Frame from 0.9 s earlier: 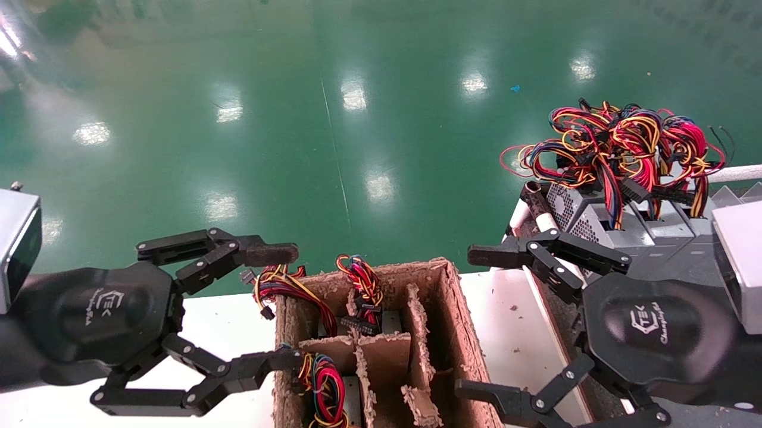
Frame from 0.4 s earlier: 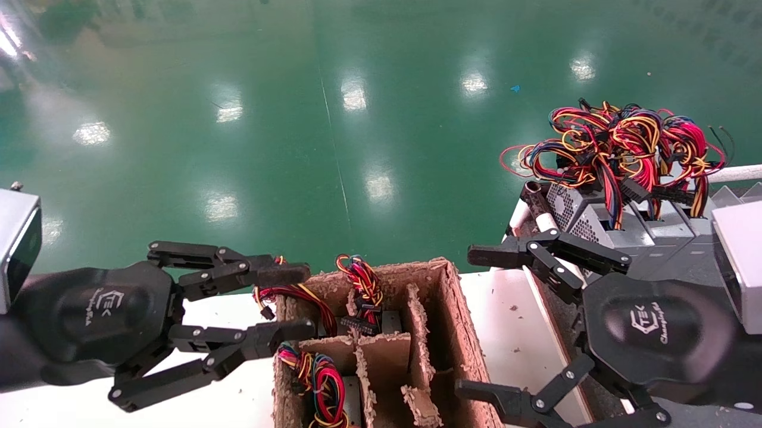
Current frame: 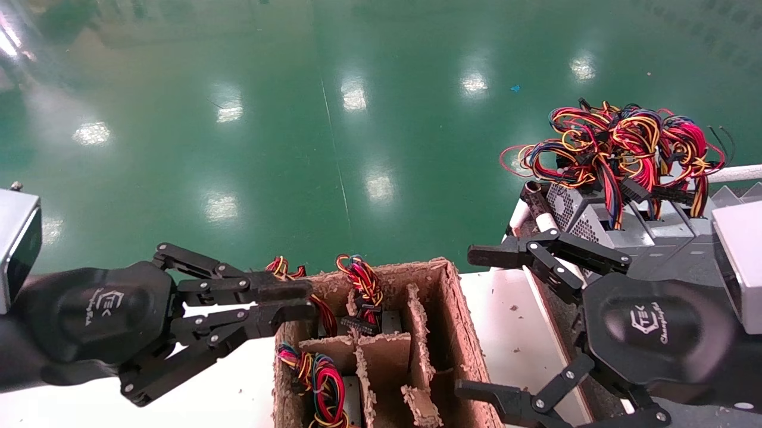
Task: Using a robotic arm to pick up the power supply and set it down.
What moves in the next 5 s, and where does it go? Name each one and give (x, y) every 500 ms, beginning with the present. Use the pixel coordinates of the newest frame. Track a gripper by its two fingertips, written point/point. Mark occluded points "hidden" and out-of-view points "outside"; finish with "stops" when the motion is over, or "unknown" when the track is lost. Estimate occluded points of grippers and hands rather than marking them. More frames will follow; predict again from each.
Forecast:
gray power supply with colorful cables: (336, 407) (336, 407) (336, 407) (336, 407) (336, 407) (336, 407) (336, 406) (339, 404) (348, 386) (367, 344) (470, 313)
robot's left gripper: (314, 313)/(312, 286) (314, 303)/(314, 295) (314, 311)/(313, 288) (309, 337)/(305, 266) (297, 364)/(293, 249) (292, 372)/(288, 244) stops
robot's right gripper: (483, 391)/(486, 287) (470, 385)/(475, 289) (416, 390)/(426, 315) outside/(379, 364) outside/(362, 384) outside/(347, 382) (333, 417)/(339, 388) (335, 397)/(337, 388) (344, 351)/(345, 347) (394, 242)/(395, 238) (543, 140)/(545, 136)

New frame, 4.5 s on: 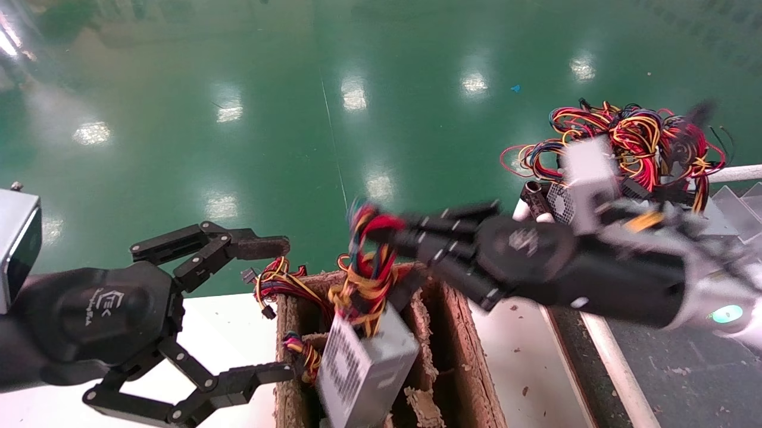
gray power supply with colorful cables: (367, 344) (470, 313) (574, 282) (657, 258) (657, 264) (657, 270) (650, 273) (641, 272) stops
robot's right gripper: (394, 242)/(395, 238) (543, 140)/(545, 136) (681, 146)/(683, 141) outside outside outside (719, 200)/(722, 196) (698, 205)/(703, 200) (702, 210)/(718, 191) (665, 224)/(691, 182) (607, 256)/(630, 197)

